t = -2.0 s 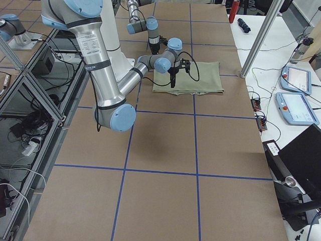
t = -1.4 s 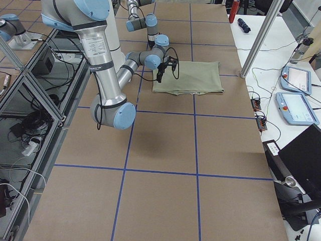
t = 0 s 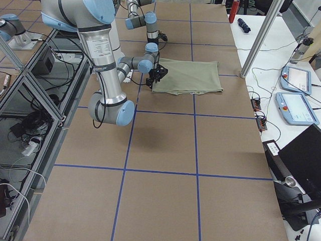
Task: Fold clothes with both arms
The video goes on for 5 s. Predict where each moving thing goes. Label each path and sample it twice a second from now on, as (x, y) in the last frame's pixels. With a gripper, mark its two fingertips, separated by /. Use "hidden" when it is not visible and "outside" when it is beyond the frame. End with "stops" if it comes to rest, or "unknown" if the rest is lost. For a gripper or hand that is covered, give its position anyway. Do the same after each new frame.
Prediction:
olive green shirt: (187, 77) (187, 77) (187, 77) (187, 77) (187, 77) (187, 77) (187, 77) (186, 77) (186, 76) (178, 74) (172, 72)
robot's left gripper: (156, 61)/(156, 61) (156, 61)/(156, 61) (156, 60)/(156, 61) (156, 60)/(156, 61) (156, 60)/(156, 61) (156, 60)/(156, 61) (156, 60)/(156, 61) (156, 60)/(156, 61) (156, 60)/(156, 60) (149, 57)/(150, 57) (140, 52)/(140, 52)
robot's right gripper: (158, 82)/(151, 88) (158, 82)/(151, 89) (157, 84)/(152, 88) (157, 84)/(152, 88) (156, 82)/(149, 89) (155, 84)/(148, 90) (155, 84)/(149, 89) (154, 84)/(152, 86) (155, 82)/(155, 82) (151, 76)/(151, 76) (142, 69)/(142, 70)

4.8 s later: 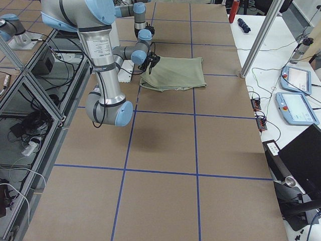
olive green shirt: (172, 72) (173, 72) (174, 71) (178, 71) (182, 70) stops
robot's left gripper: (142, 53)/(142, 54) (144, 50)/(144, 50) (165, 49)/(165, 50) (180, 52)/(180, 53) (188, 52)/(188, 52) (198, 52)/(200, 54) (207, 42)/(212, 46) (204, 37)/(208, 42) (204, 32)/(207, 36) stops
robot's right gripper: (145, 71)/(144, 71) (146, 69)/(146, 69) (164, 67)/(163, 68) (182, 68)/(182, 68) (192, 70)/(192, 70) (196, 72)/(194, 74) (200, 72)/(194, 79) (193, 66)/(189, 74) (176, 64)/(173, 72) (168, 68)/(167, 75) (167, 69)/(168, 75)

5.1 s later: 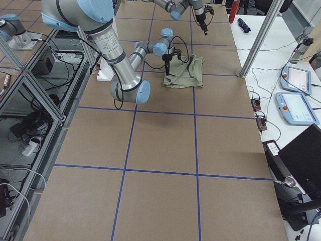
robot's left gripper: (203, 31)/(206, 35) (203, 31)/(206, 35) (203, 31)/(206, 35) (203, 31)/(206, 35) (203, 30)/(206, 35) (204, 30)/(207, 35) (204, 30)/(207, 35) (204, 30)/(208, 35) (202, 39)/(206, 42) (199, 52)/(204, 55) (198, 56)/(202, 58)
robot's right gripper: (167, 70)/(167, 75) (165, 72)/(165, 75) (164, 73)/(165, 76) (164, 76)/(164, 76) (172, 73)/(172, 73) (189, 77)/(189, 77) (198, 81)/(198, 81) (199, 82)/(199, 84) (203, 76)/(203, 83) (206, 74)/(207, 84) (207, 77)/(207, 87)

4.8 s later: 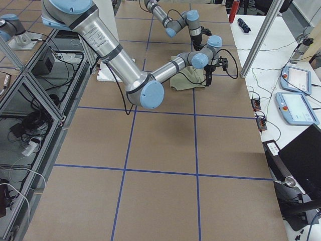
robot's left gripper: (198, 55)/(202, 58) (198, 56)/(201, 59) (197, 57)/(200, 59) (197, 59)/(198, 59) (199, 58)/(199, 58) (205, 54)/(205, 54) (208, 51)/(209, 52) (208, 38)/(210, 43) (201, 20)/(200, 25) (193, 3)/(190, 8) outside/(180, 0)
robot's right gripper: (207, 76)/(207, 86) (206, 78)/(207, 87) (206, 78)/(207, 87) (206, 78)/(207, 88) (206, 78)/(207, 87) (207, 79)/(207, 88) (207, 80)/(208, 89) (207, 88)/(208, 99) (202, 108)/(204, 121) (191, 138)/(196, 152) (179, 153)/(183, 170)

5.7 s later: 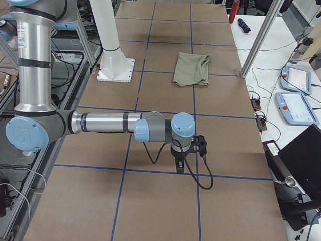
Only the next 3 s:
robot's right gripper: (177, 152)/(179, 170) (177, 148)/(177, 166) (179, 146)/(178, 163) stops

